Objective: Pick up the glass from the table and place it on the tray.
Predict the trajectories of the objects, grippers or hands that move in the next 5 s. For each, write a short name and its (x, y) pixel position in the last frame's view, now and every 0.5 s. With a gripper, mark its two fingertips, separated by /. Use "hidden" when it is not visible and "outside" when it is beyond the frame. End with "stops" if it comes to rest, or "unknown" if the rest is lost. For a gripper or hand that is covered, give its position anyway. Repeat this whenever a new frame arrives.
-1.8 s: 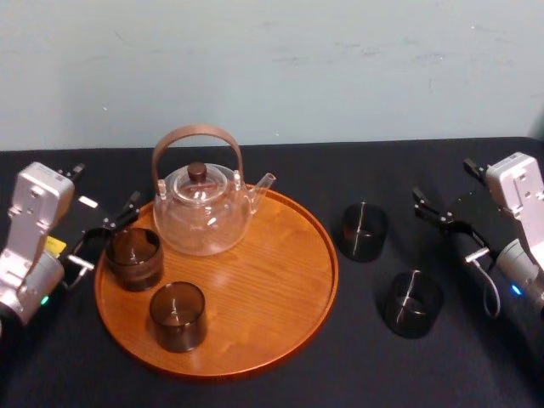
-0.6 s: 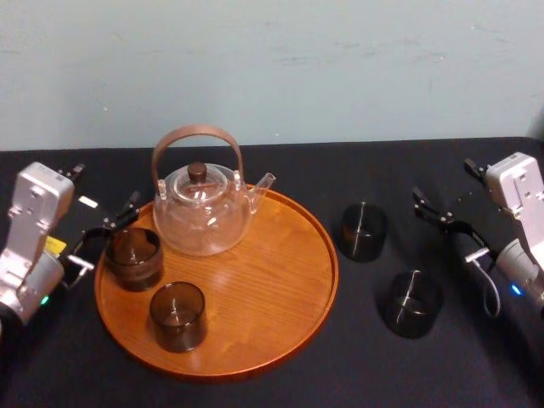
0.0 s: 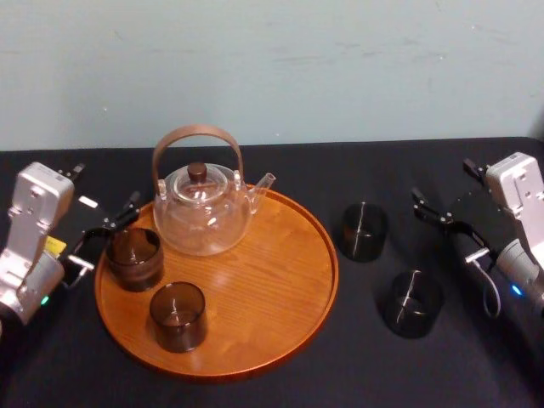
robot's right gripper: (418, 187)/(465, 162) (417, 201)/(463, 173) (428, 214)/(475, 184) (433, 239)/(478, 206) (438, 267)/(480, 230) (442, 278)/(481, 238) (434, 304)/(467, 262) (426, 311)/(460, 274) (421, 312)/(454, 277) (410, 310)/(443, 276) (400, 310)/(431, 277)

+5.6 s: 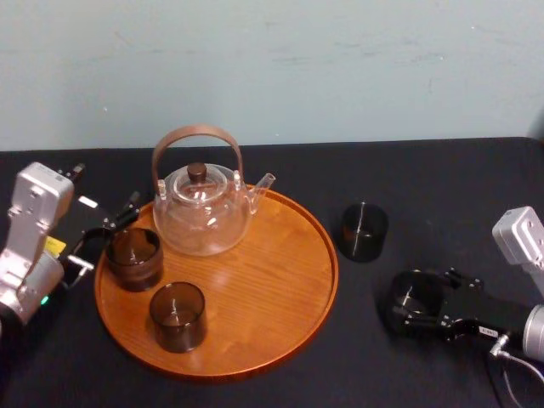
smoky brown glass cup: (413, 303) (413, 303) (414, 300) (393, 288) (359, 273) (325, 257) (292, 259) (276, 270) (274, 285) (271, 291) (271, 292)
robot's right gripper: (395, 307)/(427, 274) (396, 305)/(425, 276) (397, 305)/(425, 275) (387, 281)/(415, 249) (349, 264)/(374, 228) (312, 261)/(335, 224) (273, 267)/(296, 229) (259, 280)/(281, 241) (256, 294)/(277, 256) (255, 300)/(276, 262) (255, 302)/(276, 265)

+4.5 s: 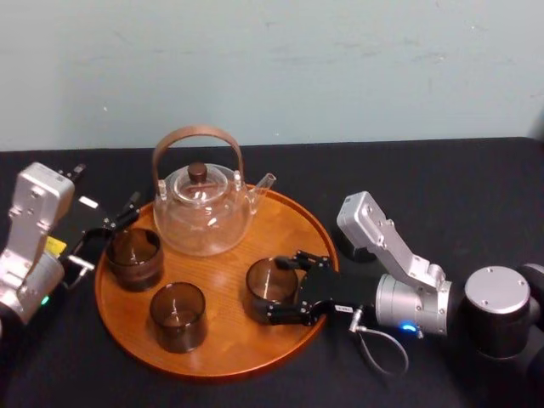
robot's right gripper: (255, 300)/(276, 262) (255, 302)/(276, 265) (255, 306)/(278, 264) (255, 305)/(278, 264) (273, 307)/(295, 265) (312, 314)/(333, 270) (363, 281)/(393, 246) (382, 257)/(417, 232) (375, 251)/(411, 229) (361, 244)/(395, 222) (349, 240)/(382, 217)

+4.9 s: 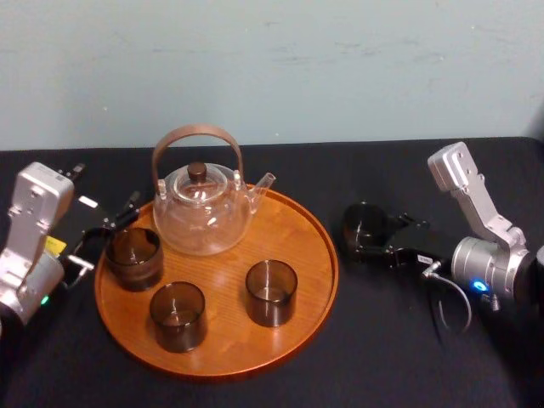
smoky brown glass cup: (364, 232) (364, 232) (364, 232) (364, 232) (366, 221) (343, 208) (316, 201) (297, 215) (299, 223) (298, 225) (296, 230)
robot's right gripper: (351, 241)/(384, 219) (342, 233)/(375, 210) (340, 232)/(372, 209) (342, 231)/(372, 210) (345, 222)/(375, 201) (330, 201)/(359, 176) (291, 203)/(317, 174) (275, 218)/(301, 189) (278, 226)/(303, 197) (278, 229)/(302, 200) (276, 231)/(301, 202)

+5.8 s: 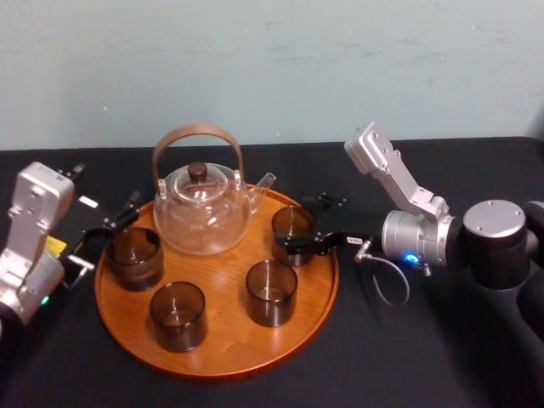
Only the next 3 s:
robot's right gripper: (276, 233)/(303, 202) (276, 233)/(303, 201) (288, 234)/(315, 203) (325, 238)/(352, 204) (365, 207)/(401, 178) (390, 197)/(433, 176) (392, 201)/(436, 182)

